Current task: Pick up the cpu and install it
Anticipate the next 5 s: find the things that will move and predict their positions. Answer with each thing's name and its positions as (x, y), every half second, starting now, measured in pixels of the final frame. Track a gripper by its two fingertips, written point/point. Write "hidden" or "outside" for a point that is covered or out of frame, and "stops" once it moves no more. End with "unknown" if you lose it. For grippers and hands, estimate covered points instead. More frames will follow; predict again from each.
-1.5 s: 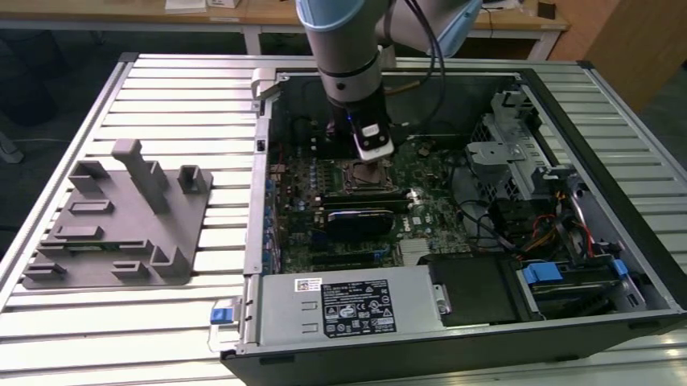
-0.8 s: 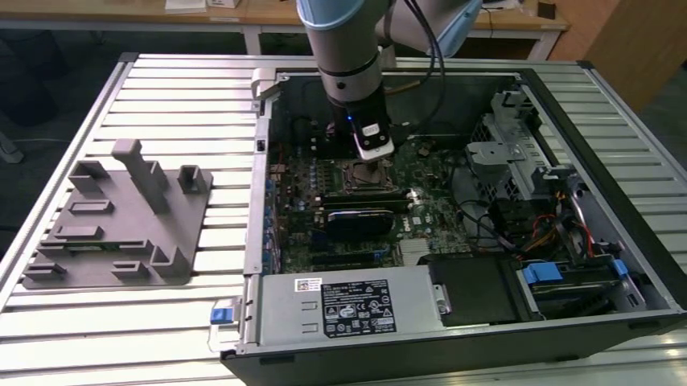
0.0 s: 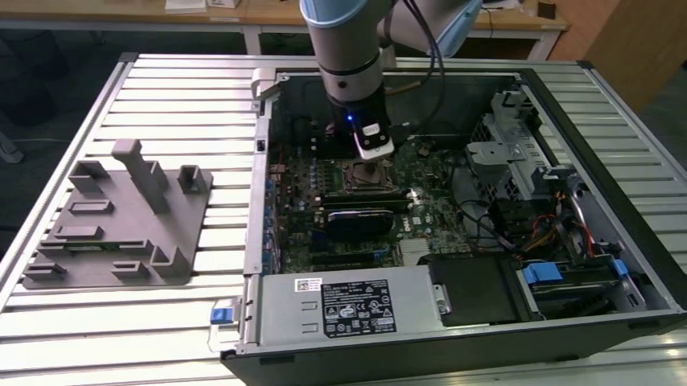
gripper: (370, 168)/(370, 168) (367, 170)/(367, 170) (367, 170)/(366, 170) (367, 170)/(366, 170) (367, 167)/(367, 167) (368, 163)/(367, 163) (368, 159)/(368, 159) (368, 159)/(368, 159) (366, 160)/(366, 160) (360, 162)/(360, 162) (354, 163)/(354, 163)

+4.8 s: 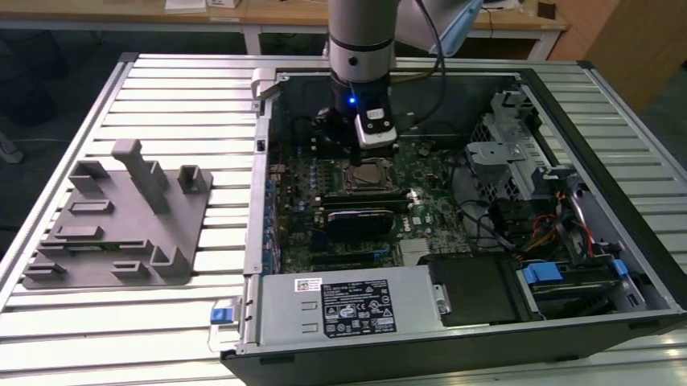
gripper: (356, 163)/(355, 162) (354, 163)/(354, 163) (355, 163)/(355, 163) (356, 162)/(356, 162) (359, 162)/(358, 162) (363, 162)/(363, 162) (366, 162)/(366, 162) (367, 162)/(367, 162) (368, 162)/(368, 162) (368, 160)/(368, 160) (369, 156)/(368, 156)

